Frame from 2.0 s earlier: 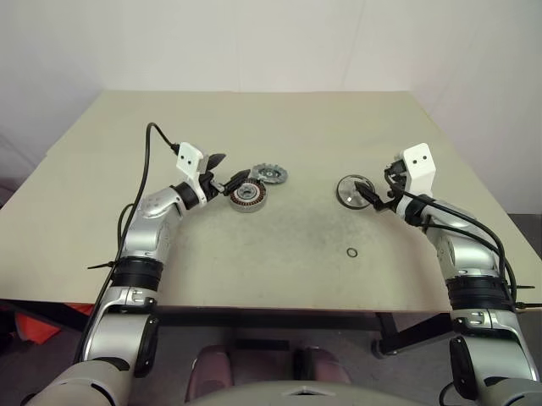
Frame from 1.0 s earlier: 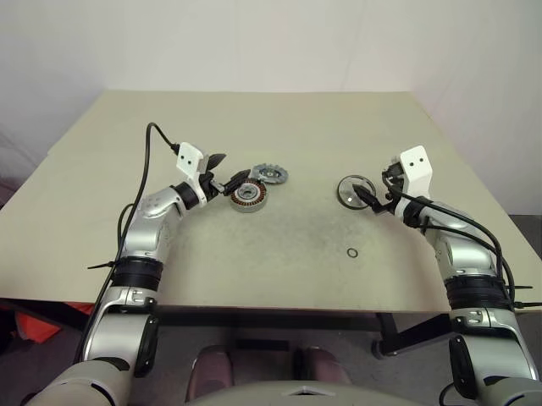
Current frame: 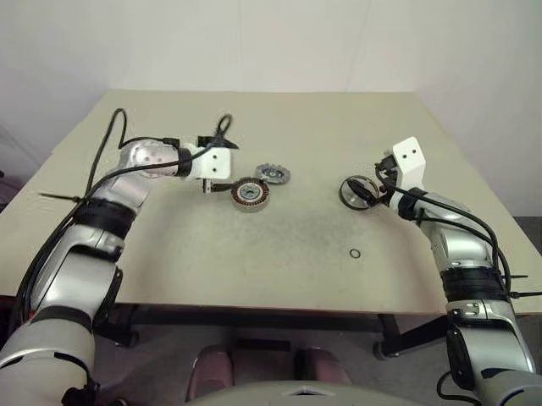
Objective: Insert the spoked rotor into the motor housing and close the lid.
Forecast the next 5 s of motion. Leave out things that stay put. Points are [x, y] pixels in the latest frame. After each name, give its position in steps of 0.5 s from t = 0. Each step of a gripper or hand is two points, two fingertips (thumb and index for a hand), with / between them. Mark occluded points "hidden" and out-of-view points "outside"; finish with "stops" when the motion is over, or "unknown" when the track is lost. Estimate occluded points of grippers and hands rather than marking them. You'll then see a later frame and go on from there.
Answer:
motor housing with copper coils: [251, 195] [252, 195] [252, 195] [252, 195] [253, 195] [254, 196] [267, 192] [309, 182] [303, 210] [302, 218] [302, 218]
grey motor lid: [273, 174] [275, 174] [275, 174] [275, 174] [276, 174] [277, 175] [289, 172] [332, 163] [328, 193] [330, 200] [332, 200]
spoked rotor: [359, 193] [361, 194] [361, 194] [361, 194] [361, 194] [363, 195] [366, 196] [369, 196] stops
left gripper: [240, 148]/[240, 185] [258, 160]/[243, 196] [264, 172]/[240, 201] [262, 185]/[236, 210] [261, 188]/[238, 212] [259, 190]/[241, 209] [268, 188]/[253, 203] [308, 177]/[293, 193] [305, 204]/[290, 220] [309, 209]/[283, 229] [308, 188]/[284, 217]
right gripper: [346, 180]/[380, 165] [345, 176]/[380, 162] [351, 174]/[385, 159] [353, 171]/[386, 156] [355, 169]/[388, 154] [358, 166]/[391, 151] [355, 165]/[389, 151] [355, 164]/[389, 150] [358, 159]/[391, 145] stops

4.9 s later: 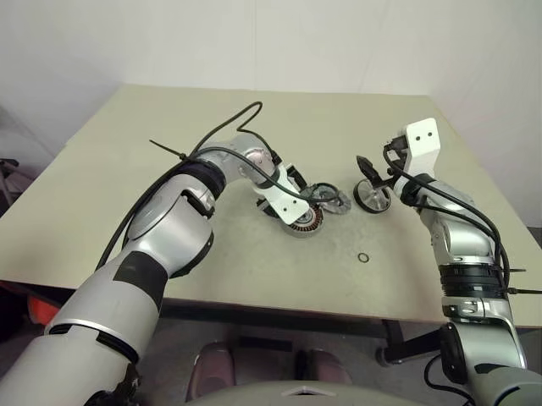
small black ring washer: [363, 258] [365, 260] [365, 260] [365, 260] [366, 256] [361, 223] [335, 205] [316, 211] [296, 217] [296, 213] [296, 208]
left gripper: [313, 194]/[286, 221] [292, 165]/[276, 200] [268, 171]/[277, 192] [259, 175]/[276, 192] [256, 174]/[273, 190] [252, 175]/[270, 191] [243, 176]/[261, 193] [236, 175]/[255, 192] [229, 174]/[249, 191] stops
right gripper: [357, 156]/[390, 142] [353, 168]/[389, 156] [355, 229]/[383, 209] [353, 259]/[378, 238] [358, 258]/[369, 249] [356, 224]/[363, 219] [331, 205]/[337, 200] [311, 211]/[318, 206] [292, 217]/[298, 211] [292, 213]/[298, 208] [291, 208]/[297, 204]

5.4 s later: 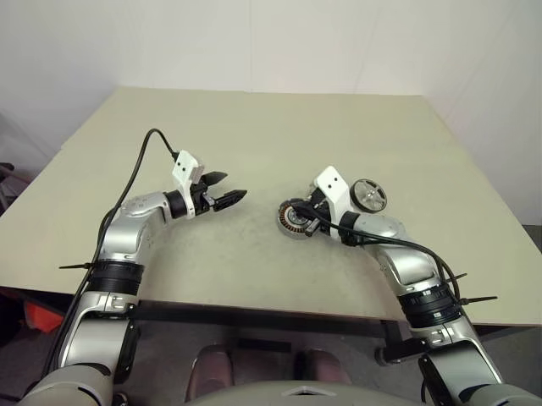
small black ring washer: [296, 204] [297, 205] [299, 207] [300, 209] [299, 205] [298, 208] [298, 211] [299, 205] [299, 212] stops
right gripper: [290, 205]/[296, 200] [293, 206]/[298, 202] [294, 207]/[300, 203] [296, 209]/[302, 205] [294, 205]/[300, 201] [294, 208]/[300, 204] [294, 211]/[300, 206] [295, 205]/[301, 201] [292, 210]/[299, 206] [294, 204]/[301, 199] [329, 184]/[337, 181]
human hand: outside outside outside outside outside outside outside outside outside [500, 181]/[491, 184] [498, 156]/[493, 164]

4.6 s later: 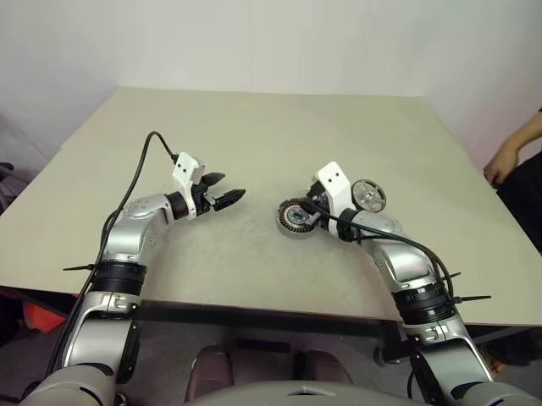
spoked rotor: [368, 196] [368, 196] [367, 197] [270, 198] [236, 199] [236, 198] [237, 197] [242, 198] [243, 199] [245, 198] [268, 193]
left gripper: [226, 175]/[246, 190] [228, 177]/[249, 192] [235, 178]/[255, 193] [236, 177]/[256, 193] [234, 178]/[253, 193] [230, 180]/[248, 193] [222, 181]/[239, 188] [236, 195]/[239, 198] [245, 199]/[247, 197] [247, 199]/[249, 195] [267, 192]/[269, 188]
right gripper: [296, 201]/[302, 197] [338, 180]/[346, 177] [398, 189]/[402, 184] [409, 194]/[412, 188] [381, 192]/[386, 186] [339, 189]/[347, 183] [317, 188]/[327, 182] [323, 186]/[332, 180] [325, 184]/[334, 178] [334, 183]/[343, 178] [394, 180]/[403, 176]
human hand: [500, 181]/[491, 184] [498, 150]/[494, 159] [391, 177]/[379, 179] [272, 185]/[268, 181] outside outside outside outside [530, 185]/[525, 180] stops

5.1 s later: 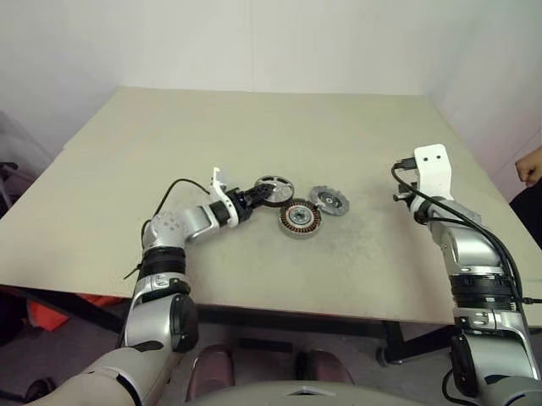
motor housing with copper coils: [300, 218] [300, 218] [300, 218] [296, 218] [296, 218] [296, 218] [294, 218] [294, 218] [294, 218] [294, 218] [287, 213]
spoked rotor: [274, 191] [302, 207] [301, 213] [298, 213] [297, 214] [296, 215] [294, 215] [294, 215] [294, 215] [294, 215] [287, 210]
left gripper: [272, 190]/[274, 186] [300, 206]/[302, 201] [301, 206]/[304, 200] [290, 189]/[294, 185] [266, 176]/[269, 173] [242, 180]/[246, 178] [238, 184]/[242, 182] [238, 186]/[242, 185] stops
right gripper: [408, 179]/[418, 175] [416, 179]/[425, 175] [413, 180]/[423, 176] [403, 179]/[412, 174] [345, 174]/[355, 169] [306, 196]/[316, 190] [299, 209]/[308, 202] [304, 210]/[314, 201] [314, 217]/[325, 202] [324, 224]/[336, 204] [324, 227]/[332, 206]
human hand: [528, 184]/[522, 179] [528, 184]/[522, 179] [528, 185]/[522, 180] [529, 186]/[523, 180] [530, 186]/[523, 180] [531, 187]/[525, 181] [531, 188]/[524, 182] [530, 189]/[524, 183] [529, 189]/[522, 184] [528, 189]/[520, 184] [442, 172]/[433, 172]

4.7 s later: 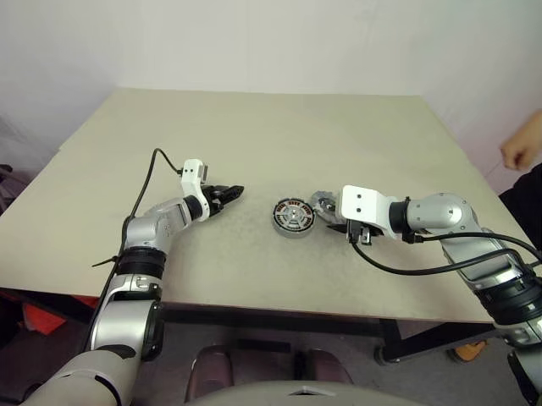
motor housing with copper coils: [294, 218] [282, 209] [271, 200] [254, 195] [252, 195] [252, 195] [251, 195] [251, 195] [251, 195] [253, 197] [255, 199]
grey motor lid: [329, 208] [312, 196] [296, 184] [282, 179] [279, 178] [279, 178] [279, 178] [279, 178] [279, 178] [285, 183] [289, 189]
spoked rotor: [294, 215] [282, 206] [271, 198] [254, 193] [252, 193] [252, 193] [251, 193] [251, 193] [251, 193] [253, 194] [255, 195]
left gripper: [240, 189]/[245, 187] [234, 190]/[243, 189] [228, 192]/[241, 192] [225, 190]/[239, 189] [222, 187]/[235, 186] [224, 187]/[237, 185] [235, 190]/[246, 187] [244, 193]/[248, 187] [236, 195]/[239, 190] [240, 195]/[244, 189] [241, 196]/[245, 189]
right gripper: [326, 226]/[339, 203] [323, 228]/[327, 208] [319, 229]/[316, 213] [308, 218]/[307, 202] [295, 203]/[299, 187] [286, 198]/[293, 182] [292, 197]/[295, 180] [310, 180]/[314, 164] stops
human hand: [519, 167]/[510, 167] [390, 175]/[382, 176] [262, 184]/[253, 185] [415, 180]/[409, 187] [539, 181]/[535, 191] outside outside [538, 162]/[530, 162] [537, 165]/[528, 165] [539, 166]/[532, 166] [540, 167]/[534, 167]

